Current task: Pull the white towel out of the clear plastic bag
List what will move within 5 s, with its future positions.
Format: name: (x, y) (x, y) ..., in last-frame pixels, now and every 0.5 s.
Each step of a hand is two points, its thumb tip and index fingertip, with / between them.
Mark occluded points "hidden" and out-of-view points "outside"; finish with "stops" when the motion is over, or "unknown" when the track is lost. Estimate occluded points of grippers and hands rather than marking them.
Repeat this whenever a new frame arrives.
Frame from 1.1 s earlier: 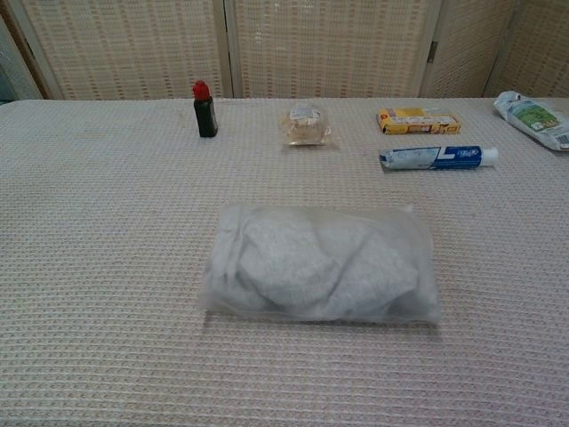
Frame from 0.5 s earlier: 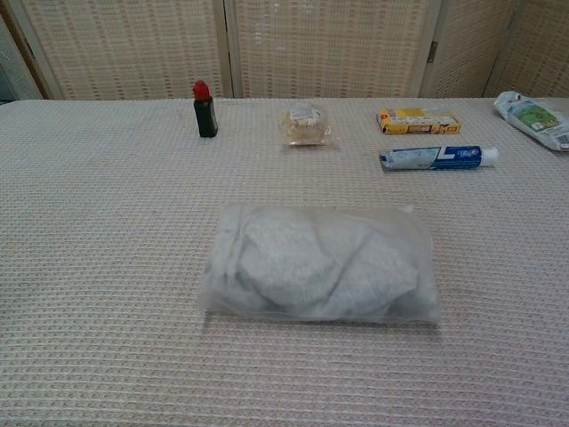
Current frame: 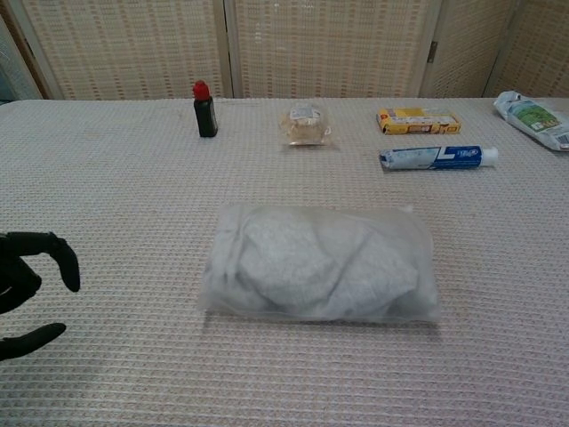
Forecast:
clear plastic bag: (320, 263) (320, 263) (320, 263) (320, 263) (321, 263) (321, 263) (327, 263) (325, 262) (324, 260) (320, 258) (310, 256)
left robot hand: (64, 327)/(76, 289) (140, 330)/(166, 269) (195, 324)/(207, 282) (219, 319)/(231, 284) (217, 300)/(221, 291) (216, 292)/(220, 287) (225, 296)/(228, 292) (220, 290)/(223, 285) (219, 284)/(220, 280) (216, 278)/(218, 274) (201, 265)/(203, 261)
right robot hand: outside outside outside outside outside outside (549, 268)/(526, 234) (498, 276)/(479, 246) (449, 274)/(434, 245) (426, 272)/(411, 239) (420, 264)/(415, 245)

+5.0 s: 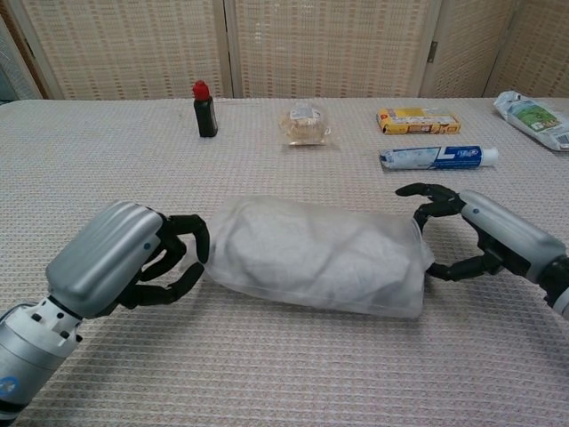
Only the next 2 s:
clear plastic bag: (310, 256) (266, 246) (181, 218) (153, 215) (160, 223)
white-grey towel: (318, 258) (369, 262) (441, 251) (457, 250) (455, 255)
left robot hand: (201, 265)/(203, 261) (147, 237)/(149, 233) (61, 207)/(63, 203) outside outside
right robot hand: (420, 264)/(415, 245) (501, 249)/(489, 236) outside outside outside

